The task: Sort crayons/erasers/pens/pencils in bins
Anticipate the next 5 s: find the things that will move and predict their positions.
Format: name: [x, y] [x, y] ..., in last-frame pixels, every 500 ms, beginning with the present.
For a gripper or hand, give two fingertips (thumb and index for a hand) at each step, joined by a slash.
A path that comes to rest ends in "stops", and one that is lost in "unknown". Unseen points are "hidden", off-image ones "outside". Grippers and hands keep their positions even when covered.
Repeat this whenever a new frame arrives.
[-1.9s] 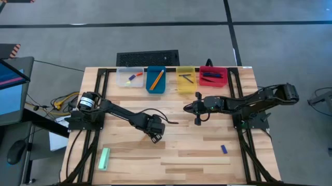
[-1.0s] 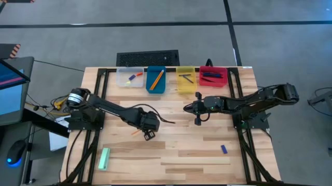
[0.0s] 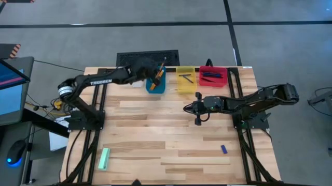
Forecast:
orange pencil: [160, 70] [161, 75] [160, 77] [158, 77] hidden hidden [163, 74] [158, 77] [157, 80] stops
robot's left gripper: [159, 71]/[159, 71] [158, 74]/[158, 74] [158, 77]/[159, 78] [156, 74]/[157, 79] [156, 73]/[157, 77] [156, 75]/[156, 75] [158, 77]/[158, 78] [154, 81]/[154, 81] [152, 82]/[153, 84] [156, 86]/[156, 86] [153, 96]/[153, 96]
robot's right gripper: [184, 109]/[184, 109] [184, 108]/[184, 108] [185, 108]/[185, 108] [184, 108]/[184, 108] [185, 108]/[185, 108] [185, 108]/[185, 108] [185, 108]/[185, 108] [185, 108]/[185, 108] [185, 108]/[185, 108] [191, 107]/[191, 107] [205, 125]/[205, 124]

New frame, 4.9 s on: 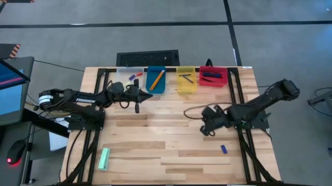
robot's left gripper: [153, 95]/[153, 95] [153, 96]/[153, 96] [153, 94]/[153, 94] [153, 93]/[153, 93] [153, 91]/[153, 91] [153, 99]/[153, 100] [153, 98]/[154, 101] [153, 99]/[153, 101] [153, 99]/[153, 101] [153, 101]/[153, 104] [153, 105]/[153, 108]
robot's right gripper: [201, 120]/[201, 120] [220, 143]/[223, 141] [224, 153]/[231, 151] [222, 155]/[225, 154] [221, 144]/[222, 143] [214, 140]/[215, 139] [216, 145]/[223, 145] [213, 143]/[220, 143] [214, 142]/[216, 142] [206, 138]/[208, 136] [192, 126]/[194, 124]

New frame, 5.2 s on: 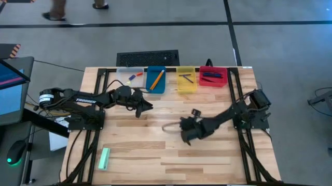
purple eraser: hidden [164, 103] [160, 103] [159, 103] [159, 103] [159, 103] hidden hidden hidden hidden [136, 81]
robot's left gripper: [153, 106]/[153, 108] [153, 104]/[154, 106] [154, 101]/[155, 103] [155, 100]/[156, 102] [161, 104]/[162, 106] [161, 104]/[161, 105] [157, 95]/[158, 95] [133, 77]/[133, 78] [134, 76]/[134, 77] [131, 74]/[133, 77] [138, 68]/[139, 68]
robot's right gripper: [185, 121]/[186, 118] [166, 105]/[166, 103] [161, 105]/[161, 102] [160, 104]/[161, 102] [160, 104]/[161, 102] [161, 105]/[161, 102] [168, 106]/[169, 98] [183, 102]/[183, 102] [184, 106]/[184, 106] [184, 105]/[184, 105] [179, 107]/[179, 107]

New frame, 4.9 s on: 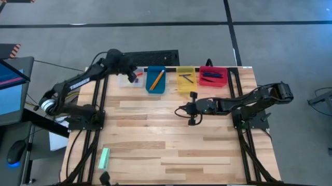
robot's left gripper: [136, 67]/[137, 68] [145, 79]/[145, 79] [147, 91]/[147, 91] [143, 94]/[143, 94] [135, 94]/[135, 94] [129, 95]/[129, 95] stops
robot's right gripper: [180, 106]/[180, 106] [183, 103]/[183, 103] [197, 96]/[197, 96] [206, 94]/[206, 94] [211, 92]/[211, 92] stops

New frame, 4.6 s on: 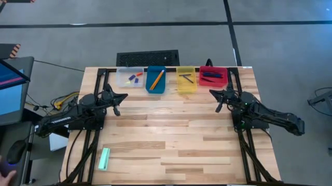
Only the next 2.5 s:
human hand: [15, 172]/[1, 157] [17, 165]/[6, 151] [19, 159]/[12, 146] [20, 158]/[14, 145] stops

